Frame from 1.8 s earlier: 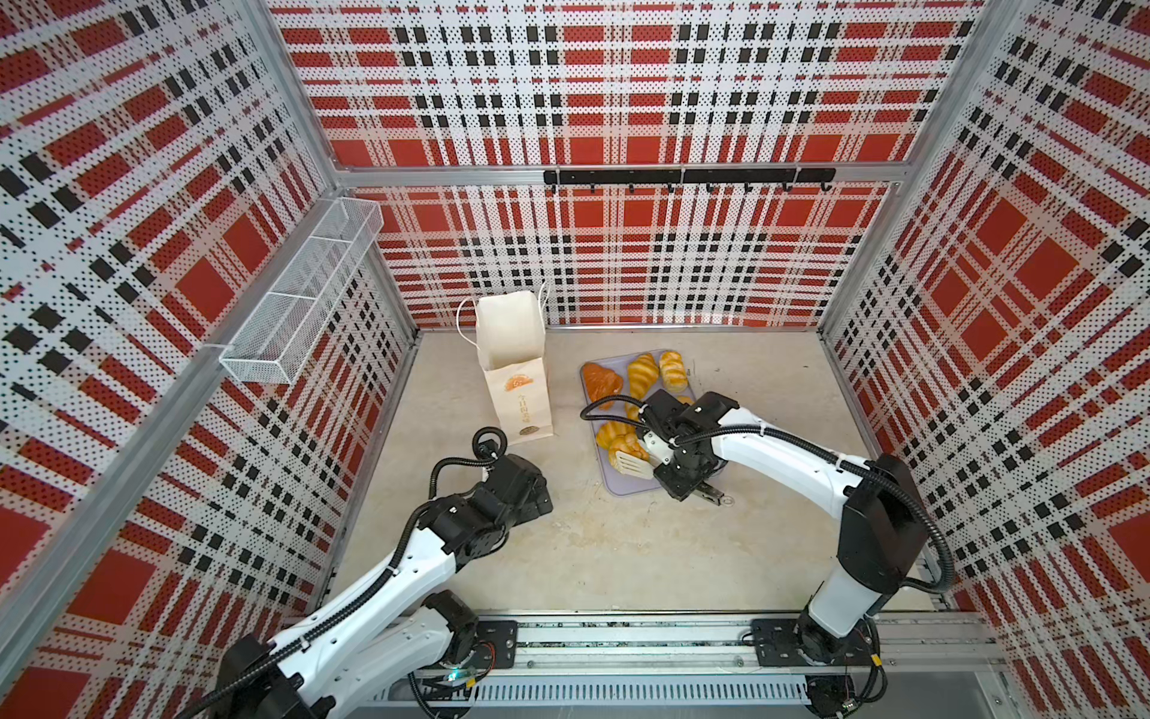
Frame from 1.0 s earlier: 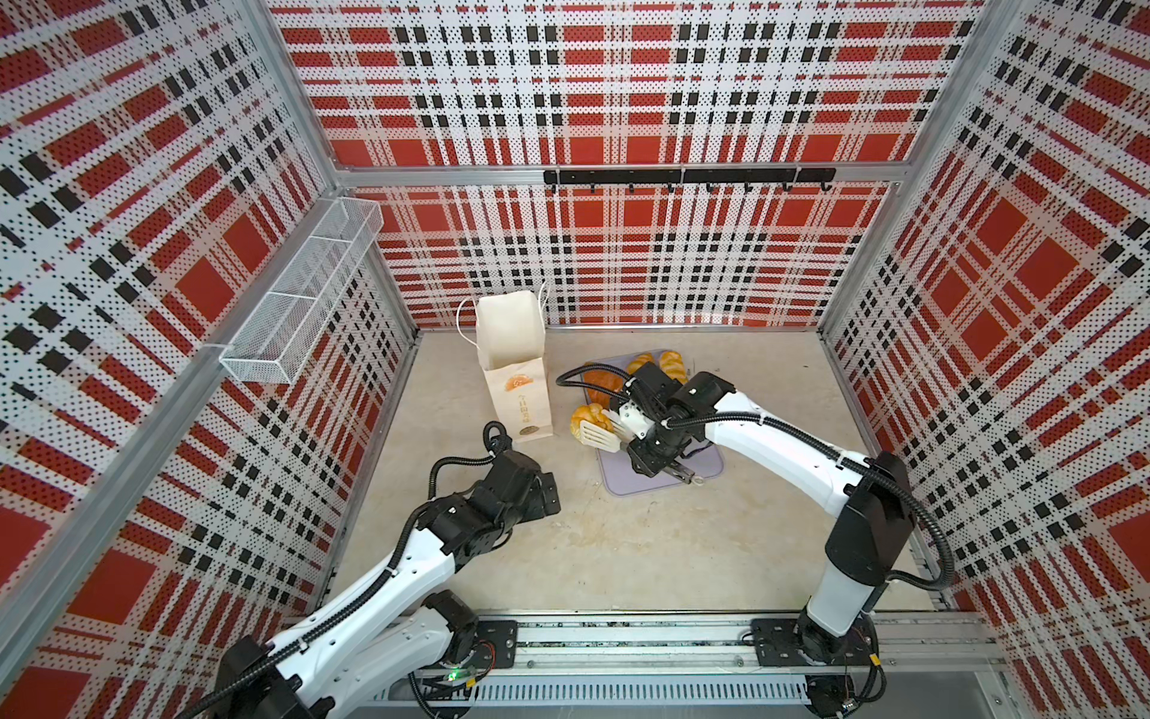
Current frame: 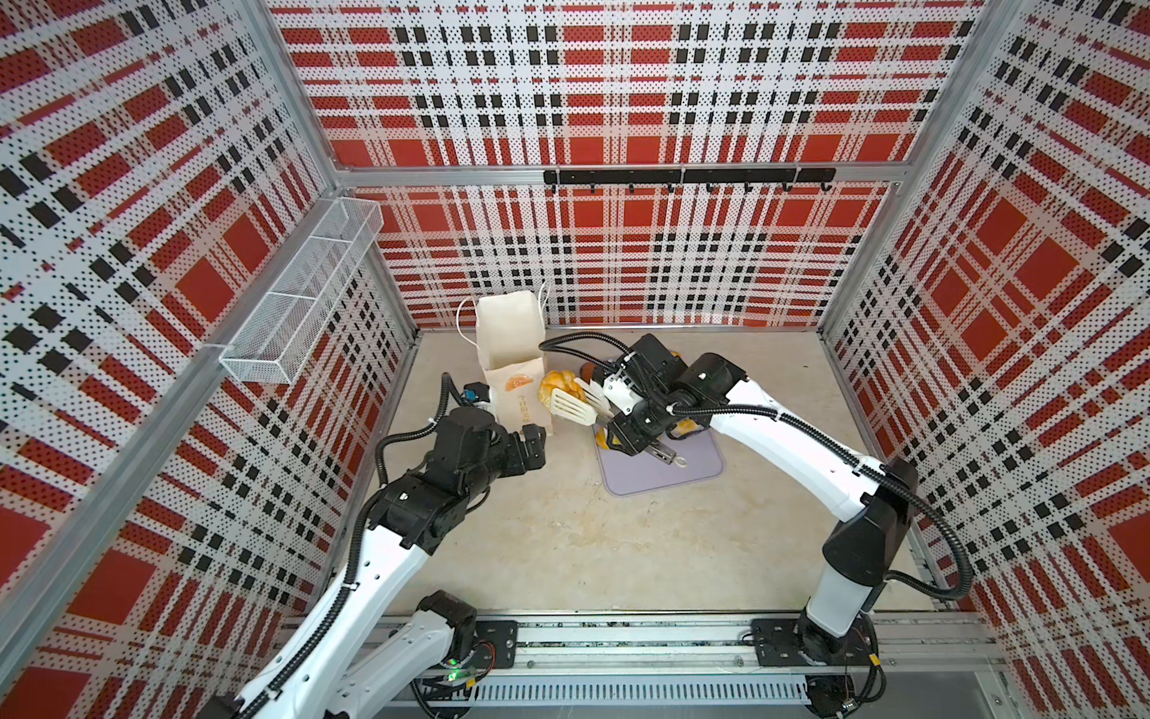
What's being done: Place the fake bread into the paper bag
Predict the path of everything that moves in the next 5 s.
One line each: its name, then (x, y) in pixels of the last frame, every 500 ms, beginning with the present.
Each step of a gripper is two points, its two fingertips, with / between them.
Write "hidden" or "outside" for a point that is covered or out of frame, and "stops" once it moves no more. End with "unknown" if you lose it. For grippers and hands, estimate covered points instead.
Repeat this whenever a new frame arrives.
round twisted bread: (561, 388) (532, 346) (518, 326) (520, 324) hidden hidden hidden hidden hidden hidden hidden
robot's left gripper: (496, 439)/(542, 432) (489, 441)/(535, 435) (485, 444)/(531, 436) (486, 446)/(531, 438) (487, 447)/(532, 438) (490, 449)/(535, 440) (501, 449)/(546, 442) (516, 473)/(563, 472) (541, 484)/(588, 489) (558, 491)/(603, 498) (564, 489)/(609, 497)
robot's right gripper: (609, 446)/(623, 435) (584, 410)/(598, 399) (560, 392)/(575, 381) (558, 386)/(575, 374) (562, 379)/(582, 366) (567, 376)/(589, 362) (576, 375)/(597, 360) (608, 406)/(629, 387) (683, 449)/(703, 434) (722, 460)/(737, 444) (717, 449)/(729, 434)

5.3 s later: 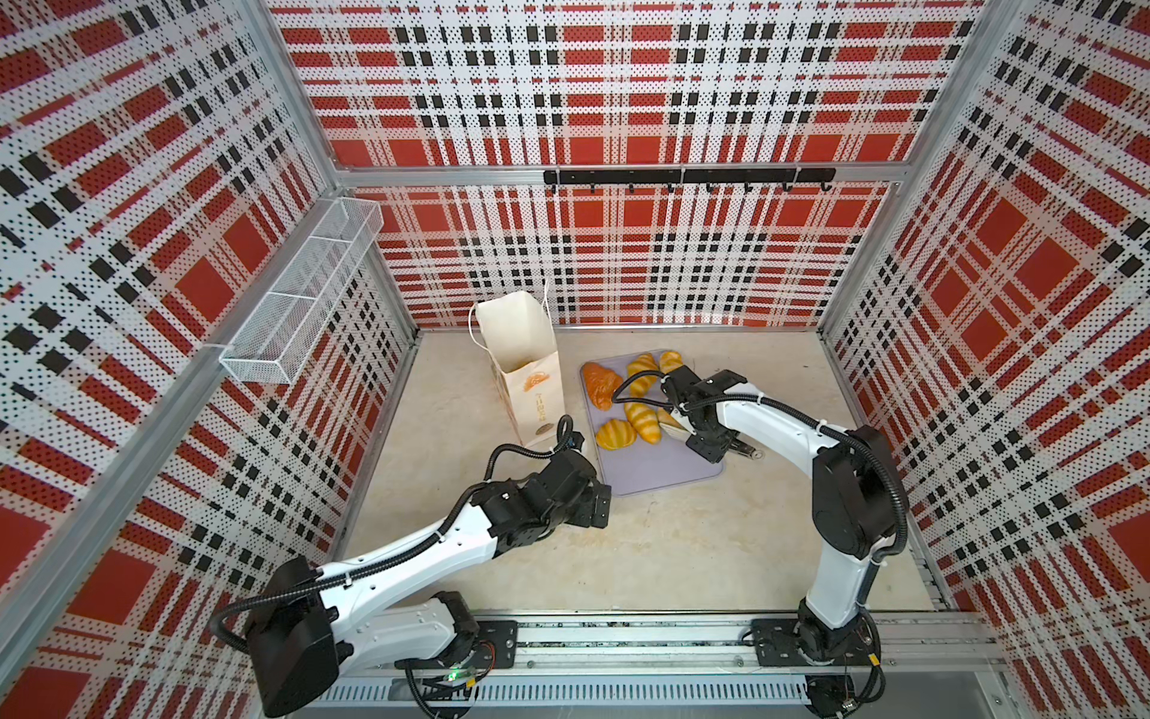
ring-shaped bread: (681, 415) (679, 426) (677, 428) (676, 428) (676, 427) (678, 421) (679, 416) (665, 395) (629, 376) (597, 352) (554, 334)
robot's left gripper: (564, 489)/(609, 498) (563, 489)/(609, 497) (563, 489)/(609, 497) (563, 489)/(608, 498) (567, 479)/(612, 487) (561, 474)/(607, 481) (559, 472)/(605, 480) (555, 465)/(600, 474) (536, 456)/(581, 463) (503, 441)/(550, 443) (481, 434)/(529, 430)
robot's right gripper: (716, 452)/(726, 438) (715, 464)/(727, 448) (715, 464)/(726, 448) (715, 465)/(723, 450) (717, 462)/(723, 453) (720, 458)/(725, 451) (718, 452)/(724, 446) (704, 435)/(710, 429) (673, 421)/(679, 414) (640, 406)/(647, 399) (599, 386)/(606, 379)

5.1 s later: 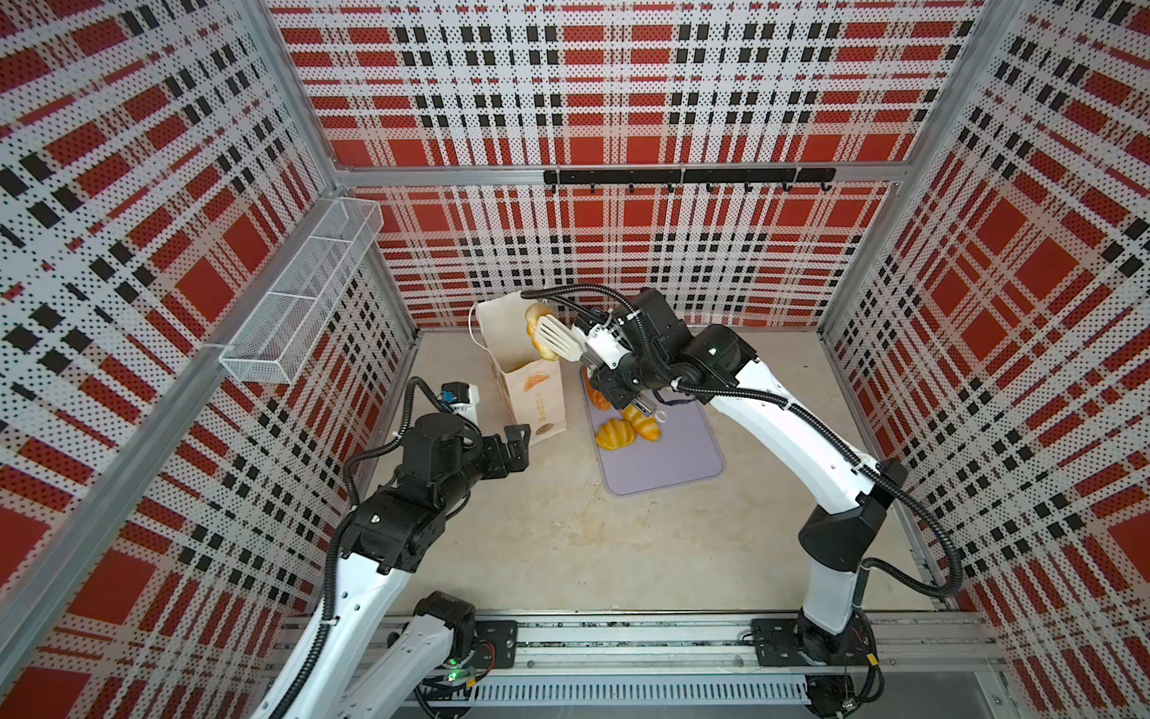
ring-shaped bread: (544, 331) (519, 320) (517, 320) hidden hidden hidden hidden hidden hidden hidden hidden
robot's left gripper: (479, 434)/(527, 429) (478, 434)/(525, 428) (483, 434)/(530, 429) (487, 435)/(533, 429) (487, 437)/(534, 431) (510, 445)/(558, 446) (532, 449)/(580, 456) (555, 458)/(600, 470) (576, 462)/(621, 480) (596, 468)/(638, 490) (598, 472)/(640, 495)
robot's right gripper: (592, 384)/(599, 377) (566, 374)/(574, 366) (561, 374)/(571, 365) (559, 377)/(576, 362) (589, 380)/(608, 363) (621, 396)/(641, 379) (666, 406)/(687, 393) (686, 428)/(708, 416) (704, 433)/(727, 425) (705, 436)/(726, 429) (694, 423)/(715, 416)

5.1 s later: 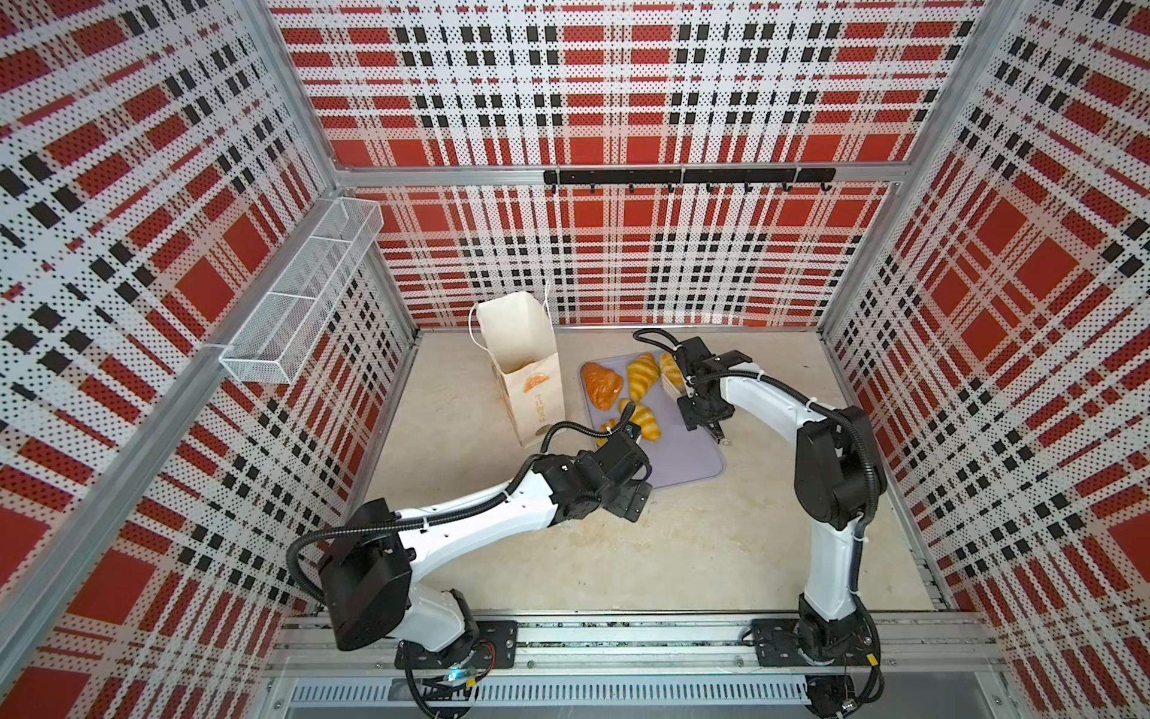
striped oblong bread: (674, 370) (674, 377) (676, 390) (680, 404) (677, 404) (676, 404) (674, 404) (671, 395) (668, 386) (656, 371) (635, 352)
robot's left gripper: (599, 471)/(641, 493) (599, 470)/(641, 493) (599, 470)/(641, 493) (603, 469)/(645, 492) (603, 469)/(645, 493) (601, 470)/(643, 494) (599, 468)/(642, 491) (594, 466)/(638, 488) (581, 454)/(627, 471) (562, 438)/(609, 451) (542, 428)/(591, 438)
robot's right gripper: (692, 422)/(713, 415) (693, 419)/(707, 414) (705, 444)/(718, 440) (709, 461)/(724, 454) (706, 460)/(726, 451) (700, 456)/(720, 448) (702, 456)/(717, 449) (701, 453)/(714, 447) (697, 442)/(711, 437) (681, 429)/(695, 424) (664, 415)/(678, 410)

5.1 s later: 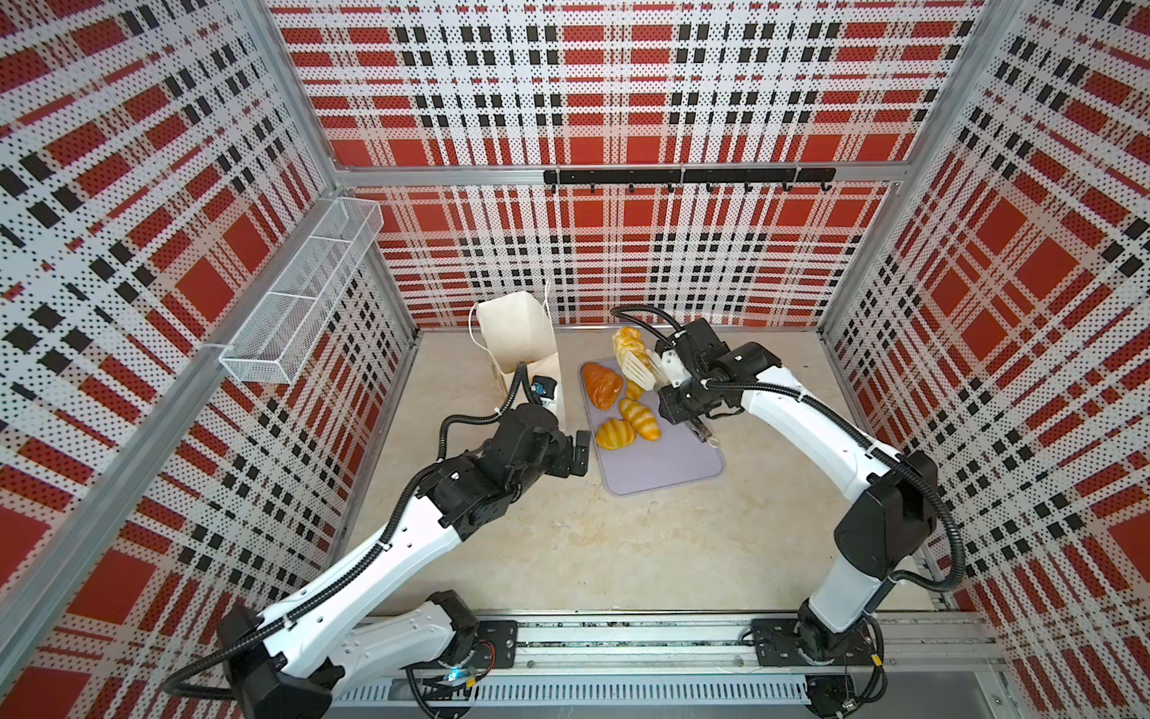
striped oblong bread: (631, 349) (610, 329) (586, 310) (550, 304) (525, 315) (523, 320) hidden hidden hidden hidden hidden
robot's left gripper: (538, 426)/(587, 435) (523, 408)/(574, 415) (501, 402)/(552, 404) (477, 400)/(529, 397) (461, 409)/(512, 401) (469, 418)/(519, 410) (473, 425)/(521, 416) (486, 429)/(535, 425) (493, 427)/(543, 428) (504, 425)/(556, 430) (519, 450)/(570, 454)
robot's right gripper: (660, 414)/(674, 408) (642, 401)/(656, 395) (623, 388)/(637, 382) (593, 387)/(606, 379) (571, 391)/(584, 383) (568, 392)/(583, 382) (567, 386)/(586, 373) (588, 387)/(608, 374) (634, 404)/(655, 393) (651, 418)/(672, 407) (665, 447)/(686, 436)

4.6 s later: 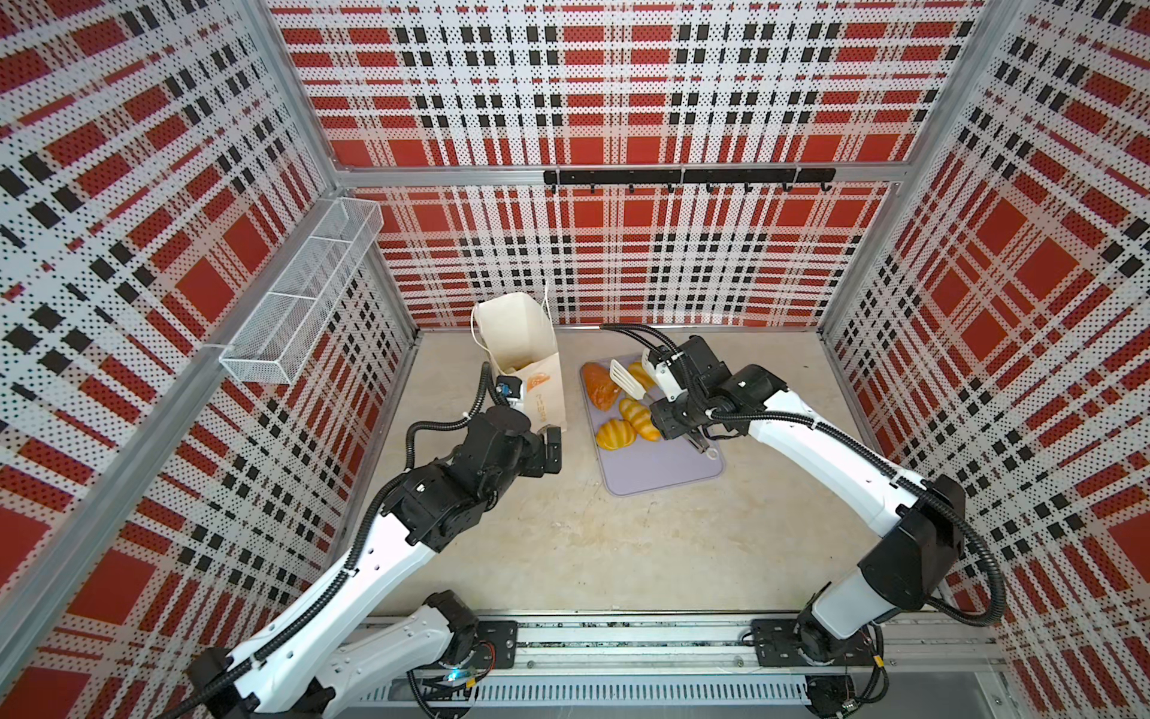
yellow striped croissant: (640, 419) (640, 419) (640, 419) (639, 418) (639, 418) (645, 425) (661, 433) stops
robot's left gripper: (507, 428)/(558, 432) (529, 457)/(579, 463) (552, 476)/(599, 484) (565, 483)/(611, 492) (566, 483)/(612, 492) (565, 482)/(612, 492) (568, 481)/(614, 491) (571, 482)/(617, 493) (581, 489)/(626, 503) (585, 488)/(630, 502) (592, 477)/(638, 492)
robot's right gripper: (654, 421)/(675, 410) (671, 454)/(691, 443) (684, 472)/(704, 461) (681, 469)/(700, 458) (678, 463)/(695, 452) (687, 473)/(698, 465) (707, 487)/(720, 479) (701, 485)/(719, 474) (696, 481)/(714, 470) stops

